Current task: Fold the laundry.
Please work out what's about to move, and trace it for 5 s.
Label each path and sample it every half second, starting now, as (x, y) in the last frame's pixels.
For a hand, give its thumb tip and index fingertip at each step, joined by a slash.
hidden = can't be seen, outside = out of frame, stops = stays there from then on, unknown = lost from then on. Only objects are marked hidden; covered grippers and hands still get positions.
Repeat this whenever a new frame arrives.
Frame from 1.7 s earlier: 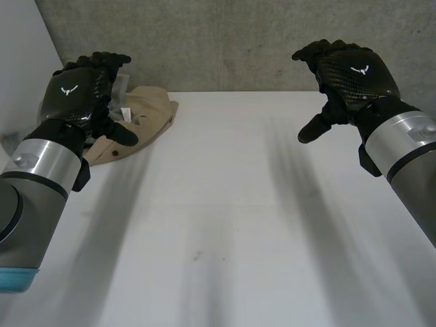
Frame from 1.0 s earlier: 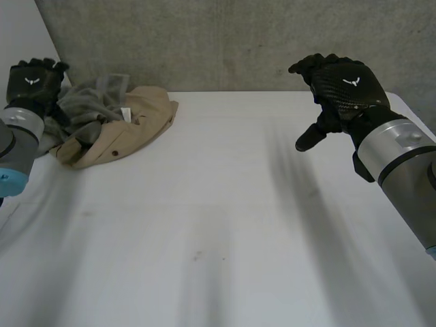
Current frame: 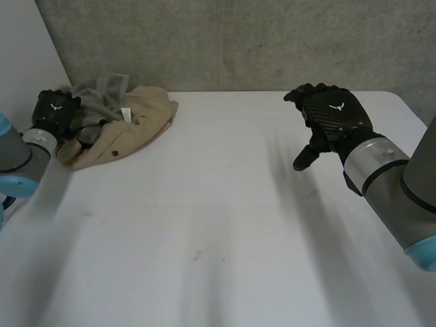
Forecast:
grey towel: (83, 111) (77, 112) (123, 154) (204, 222) (204, 222) (204, 222) (203, 211) (204, 193) (195, 173) (209, 163) (248, 134)
left robot hand: (71, 133)/(80, 102) (59, 95)/(61, 75) (112, 114)/(120, 77) (208, 171)/(230, 97) (141, 227)/(152, 163) (170, 292)/(187, 235) (176, 271)/(189, 229) (160, 214)/(173, 177) (133, 152)/(143, 118) (116, 121)/(122, 95) (121, 86)/(128, 74)
right robot hand: (296, 168)/(285, 99) (294, 171)/(283, 104) (305, 160)/(296, 91) (326, 137)/(320, 65) (315, 206)/(275, 152) (308, 241)/(260, 194) (312, 246)/(267, 196) (304, 238)/(267, 187) (302, 190)/(278, 150) (332, 136)/(311, 107) (352, 95)/(326, 75)

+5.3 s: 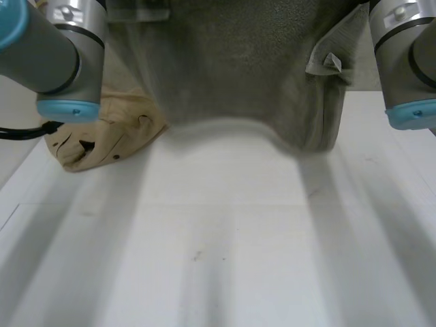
grey towel: (236, 60) (232, 166) (229, 168) (229, 169) (230, 171) (229, 170) (228, 170) (228, 170) (226, 169) (221, 167) (235, 222)
left robot hand: (104, 0)/(110, 0) (141, 198)/(153, 172) (140, 217)/(151, 187) (137, 214)/(146, 185) (132, 198)/(138, 172) (119, 186)/(124, 160) (110, 176)/(113, 151) (110, 176)/(114, 152) (109, 175)/(113, 152) (108, 174)/(112, 151) (95, 262)/(114, 233)
right robot hand: (361, 0)/(344, 0) (312, 206)/(284, 179) (311, 213)/(288, 181) (309, 222)/(290, 182) (310, 230)/(293, 182) (326, 229)/(311, 187) (338, 228)/(325, 191) (332, 226)/(320, 191) (332, 214)/(320, 184) (338, 187)/(330, 168) (413, 260)/(379, 234)

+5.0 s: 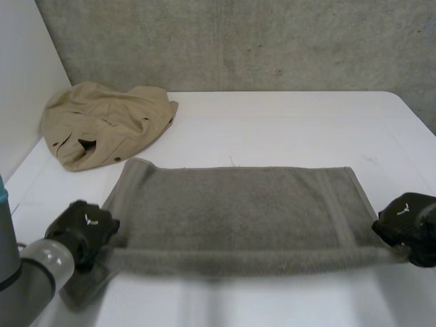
grey towel: (235, 222) (238, 110) (228, 120) (249, 225) (251, 200) (246, 190) (241, 189) (241, 181) (242, 174) (241, 175) (239, 182)
left robot hand: (95, 262)/(114, 233) (98, 65)/(104, 33) (111, 128)/(116, 99) (97, 285)/(121, 252) (135, 181)/(144, 159) (127, 189)/(144, 143) (123, 193)/(140, 153) (122, 168)/(134, 136) (120, 142)/(127, 120) (114, 124)/(118, 105) (104, 111)/(108, 91)
right robot hand: (413, 260)/(379, 234) (393, 57)/(381, 26) (369, 117)/(356, 90) (428, 263)/(396, 237) (383, 185)/(362, 161) (373, 179)/(356, 134) (374, 179)/(357, 137) (372, 159)/(356, 125) (369, 139)/(355, 114) (377, 124)/(362, 102) (393, 111)/(374, 90)

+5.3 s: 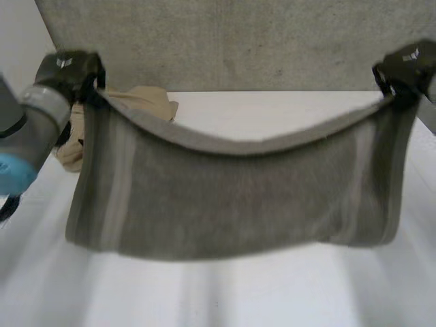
grey towel: (238, 187) (246, 195) (253, 203) (259, 204) (259, 185) (259, 188) (259, 188) (271, 189) (305, 199) (266, 198) (263, 198)
left robot hand: (97, 103)/(102, 82) (100, 146)/(108, 124) (102, 190)/(113, 165) (110, 211)/(121, 185) (133, 161)/(139, 133) (143, 176)/(152, 121) (148, 194)/(153, 134) (148, 198)/(153, 138) (147, 198)/(152, 137) (149, 199)/(154, 136) (158, 187)/(165, 122)
right robot hand: (402, 104)/(381, 83) (411, 148)/(387, 125) (419, 192)/(393, 167) (419, 216)/(392, 190) (388, 166)/(371, 136) (390, 159)/(377, 108) (399, 215)/(386, 178) (413, 196)/(404, 174) (391, 165)/(373, 134) (250, 223)/(214, 185) (320, 225)/(302, 194)

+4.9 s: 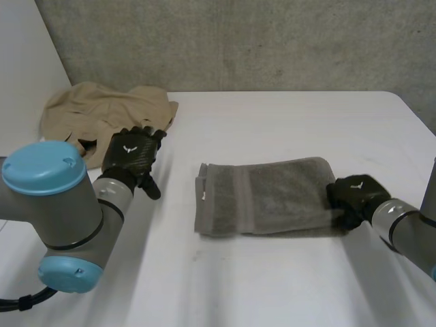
grey towel: (268, 198) (242, 201) (242, 201) (242, 201) (237, 200) (248, 182) (349, 146) (397, 144) (403, 147) stops
left robot hand: (157, 197)/(164, 134) (163, 146)/(168, 74) (220, 229)/(227, 174) (212, 170)/(232, 101) (212, 169)/(234, 97) (213, 173)/(235, 103) (210, 181)/(231, 114) (208, 187)/(227, 123) (193, 157)/(210, 89) (154, 137)/(168, 73) (108, 144)/(121, 102)
right robot hand: (343, 225)/(330, 199) (225, 228)/(190, 174) (271, 221)/(255, 174) (300, 225)/(289, 170) (271, 239)/(262, 188) (275, 186)/(269, 152) (384, 140)/(380, 118) (429, 156)/(430, 133) outside outside (290, 199)/(265, 141)

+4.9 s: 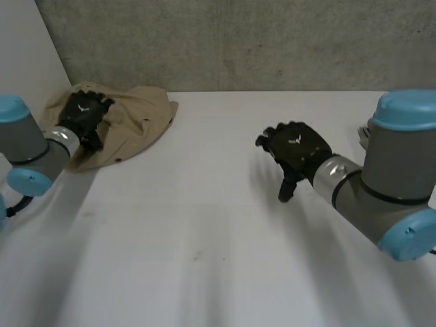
khaki shorts: (107, 125) (127, 114) (202, 185) (202, 185) (215, 186) (235, 192) (255, 202) (249, 148) (218, 93) (212, 164) (208, 215)
left robot hand: (99, 148)/(112, 102) (142, 131)/(156, 104) (194, 173)/(223, 107) (120, 164)/(135, 116) (126, 169)/(137, 139) (139, 179)/(149, 156) (136, 199)/(145, 179) (116, 126)/(124, 115) (101, 65)/(109, 53) (121, 191)/(137, 153) (123, 260)/(158, 204)
right robot hand: (283, 200)/(258, 142) (317, 195)/(297, 136) (332, 197)/(313, 138) (282, 253)/(254, 198) (303, 239)/(276, 198) (316, 221)/(294, 189) (299, 224)/(281, 195) (306, 136)/(291, 119) (319, 71)/(300, 59) (303, 204)/(276, 168) (323, 269)/(281, 220)

